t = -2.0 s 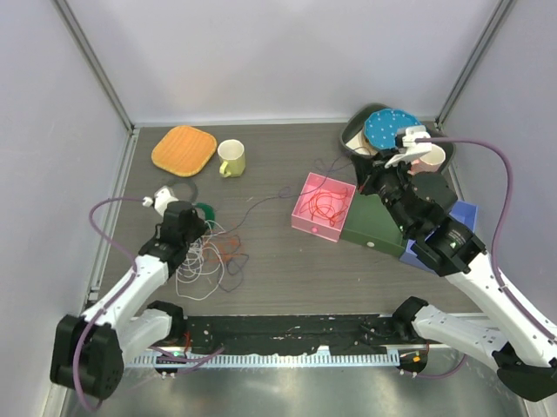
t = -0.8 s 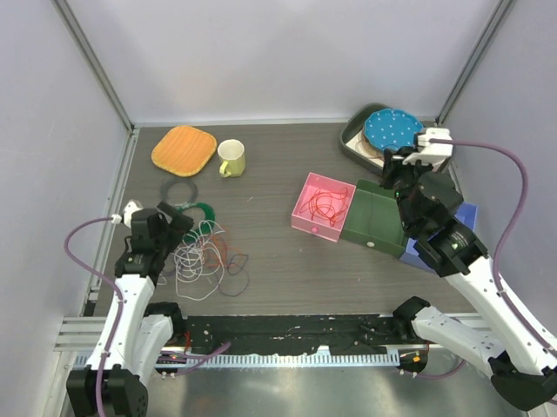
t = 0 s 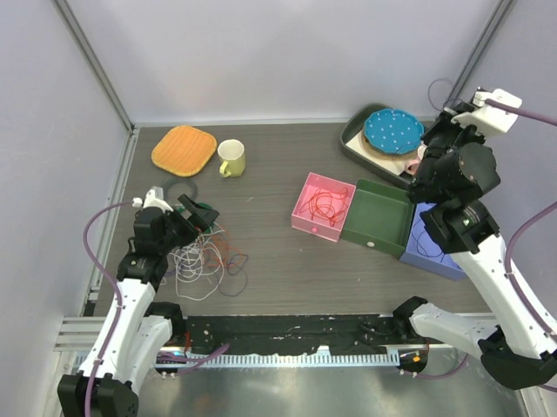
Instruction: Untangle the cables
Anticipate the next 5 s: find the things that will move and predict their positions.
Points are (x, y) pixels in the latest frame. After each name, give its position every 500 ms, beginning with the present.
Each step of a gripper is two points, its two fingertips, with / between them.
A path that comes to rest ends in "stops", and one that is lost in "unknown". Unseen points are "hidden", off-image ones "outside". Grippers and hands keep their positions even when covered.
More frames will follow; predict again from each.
purple cable: (440, 100) (513, 149) (522, 166) (541, 163) hidden hidden (435, 231) stops
robot's left gripper: (197, 227)/(216, 212) (205, 224)/(224, 210) (206, 226)/(225, 211) (205, 226)/(224, 211) (204, 226)/(224, 211) (205, 226)/(225, 212) (205, 226)/(225, 212) (203, 227)/(223, 212) (198, 234)/(219, 217) (190, 244)/(212, 226) (190, 247)/(212, 229)
robot's right gripper: (458, 107)/(459, 107) (504, 110)/(505, 111) (537, 125)/(537, 126) outside (536, 150)/(537, 151) (478, 207)/(479, 207) (465, 222)/(465, 223) (454, 218)/(472, 239) (373, 186)/(399, 195) (249, 260)/(270, 242) (236, 276)/(252, 262)

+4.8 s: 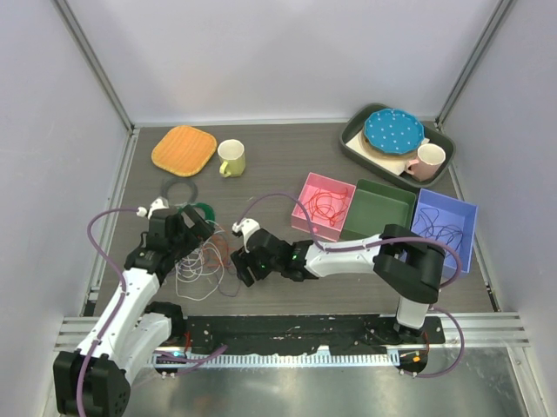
purple cable: (233, 273) (233, 273) (233, 273) (252, 249) (289, 215) (308, 218) (285, 226) (243, 249) (242, 248) (242, 248) (244, 244)
robot's left gripper: (190, 246)/(212, 228) (189, 248)/(211, 230) (190, 248)/(212, 230) (192, 251)/(213, 232) (194, 256)/(214, 240) (190, 245)/(190, 245) (185, 245)/(186, 243) (194, 241)/(195, 240) stops
robot's right gripper: (240, 275)/(255, 261) (246, 264)/(265, 251) (234, 280)/(244, 272) (254, 229)/(254, 228) (330, 164)/(330, 164) (423, 144)/(424, 144) (366, 134)/(367, 134) (267, 240)/(267, 240) (243, 274)/(244, 271) (234, 277)/(237, 269) (229, 269)/(229, 269)

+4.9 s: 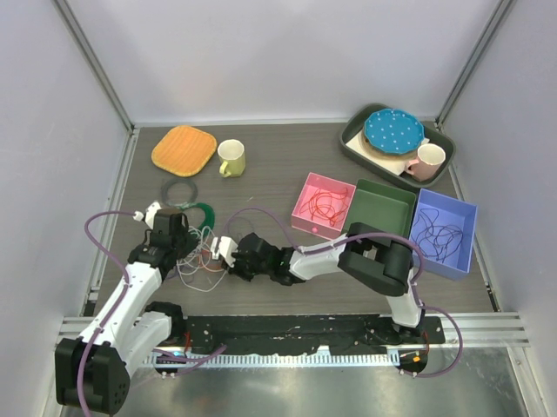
purple cable: (241, 245) (270, 238) (304, 222) hidden (470, 214) (460, 222) (442, 233) hidden (440, 235) stops
purple cable: (176, 269) (176, 271) (176, 272) (176, 272) (176, 272) (177, 272) (178, 271) (183, 268) (192, 264) (207, 259) (211, 257)
white cable: (200, 259) (199, 259) (198, 260) (199, 260) (200, 260) (201, 259) (201, 259) (203, 258) (208, 257) (219, 255) (223, 255)
orange cable: (214, 259) (212, 259) (211, 260) (212, 260) (213, 260) (214, 259) (216, 259) (218, 258) (223, 256) (236, 257) (239, 257)
robot's left gripper: (193, 241)/(194, 241) (187, 245)/(188, 244) (185, 247)/(185, 247) (187, 246)/(187, 245) (189, 244)/(190, 243) (191, 244)/(191, 243) (192, 242)/(192, 242) (192, 242)/(193, 242) (212, 237)/(212, 237) (234, 238)/(234, 238) (234, 237)/(235, 237)
robot's right gripper: (229, 270)/(229, 268) (266, 266)/(266, 266) (312, 219)/(312, 219) (362, 164)/(362, 164) (453, 175)/(453, 176) (449, 211)/(450, 211) (440, 226)/(448, 235) (439, 193)/(462, 216) (335, 207)/(361, 202) (250, 282)/(263, 257) (235, 268)/(251, 246)

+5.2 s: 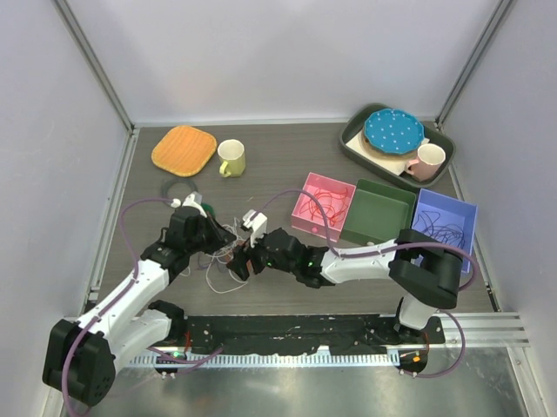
purple cable: (211, 257) (212, 257) (213, 257) (228, 257) (255, 257) (263, 254) (265, 252) (281, 252) (298, 254) (309, 255) (313, 257)
white cable: (223, 255) (224, 255) (225, 254) (235, 250) (255, 245) (263, 246) (259, 246) (262, 252) (266, 258) stops
orange cable: (239, 257) (239, 257) (239, 258) (250, 249) (271, 232) (275, 233) (273, 233) (280, 237) (287, 241) stops
robot's left gripper: (234, 236)/(234, 236) (234, 236)/(234, 236) (230, 238)/(230, 237) (212, 247)/(235, 233) (224, 243)/(247, 236) (245, 236)/(267, 244) (250, 232)/(251, 232) (172, 219)/(173, 219) (163, 228)/(164, 228) (171, 232)/(172, 231) (173, 232)/(174, 231)
robot's right gripper: (228, 265)/(243, 248) (222, 263)/(234, 251) (226, 257)/(226, 256) (243, 250)/(243, 250) (271, 233)/(271, 233) (273, 238)/(273, 237) (276, 235)/(276, 235) (342, 224)/(343, 224) (319, 232)/(319, 232) (267, 257)/(276, 251) (286, 243)/(299, 233)

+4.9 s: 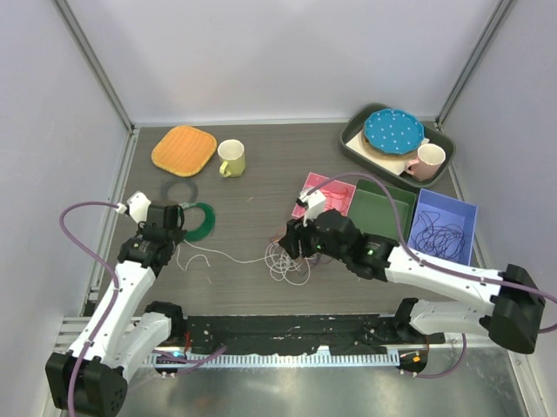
purple cable: (313, 256) (312, 261) (315, 261) (315, 262) (310, 266) (298, 265) (290, 260) (283, 254) (322, 221) (361, 188) (397, 146)
white cable: (266, 261) (266, 260) (271, 259) (277, 262) (271, 258) (257, 253) (249, 252) (242, 251) (230, 252) (219, 253) (216, 254)
orange cable: (286, 244) (284, 247) (287, 246) (289, 246) (288, 246) (276, 242) (267, 239) (258, 236) (246, 238) (234, 240) (231, 241)
robot's left gripper: (173, 232)/(173, 232) (175, 232)/(177, 230) (226, 239)/(251, 233) (278, 252)/(306, 261) (273, 251)/(274, 252) (246, 240)/(247, 240) (246, 241)/(246, 241) (243, 240)/(243, 240) (222, 235)/(223, 235) (206, 241)/(215, 237) (201, 247)/(229, 236)
robot's right gripper: (280, 242)/(294, 234) (289, 244)/(303, 232) (304, 235)/(324, 228) (313, 237)/(333, 232) (314, 239)/(335, 233) (287, 264)/(304, 252) (271, 254)/(285, 242) (283, 247)/(283, 247) (337, 198)/(337, 198) (394, 174)/(395, 174) (408, 146)/(409, 146)

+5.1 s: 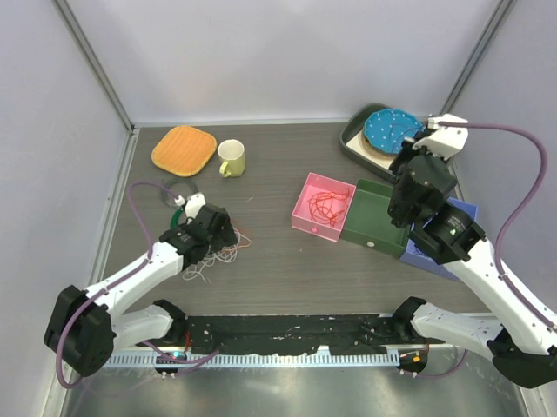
purple cable: (402, 139) (437, 157) (473, 175) (483, 198) (467, 217) (440, 230) stops
white cable: (216, 254) (216, 254) (216, 254) (216, 254) (216, 254) (216, 254) (215, 253) (215, 253) (223, 250) (241, 244) (258, 238)
orange cable: (231, 241) (231, 241) (231, 241) (231, 241) (231, 241) (231, 240) (230, 238) (228, 236) (236, 234) (256, 232) (276, 230)
robot's left gripper: (202, 247)/(230, 236) (207, 246)/(235, 235) (207, 246)/(235, 235) (207, 247)/(235, 236) (208, 246)/(236, 235) (208, 247)/(237, 236) (208, 248)/(237, 238) (204, 251)/(232, 239) (190, 255)/(216, 238) (198, 254)/(225, 239) (250, 250)/(273, 248)
robot's right gripper: (416, 140)/(416, 140) (452, 156)/(452, 157) (471, 175)/(471, 175) (477, 201)/(477, 201) (466, 221)/(466, 222) (448, 231)/(453, 235) (437, 200)/(461, 220) (278, 227)/(299, 212) (234, 239)/(237, 234) (261, 198)/(261, 198) (279, 215)/(279, 215)

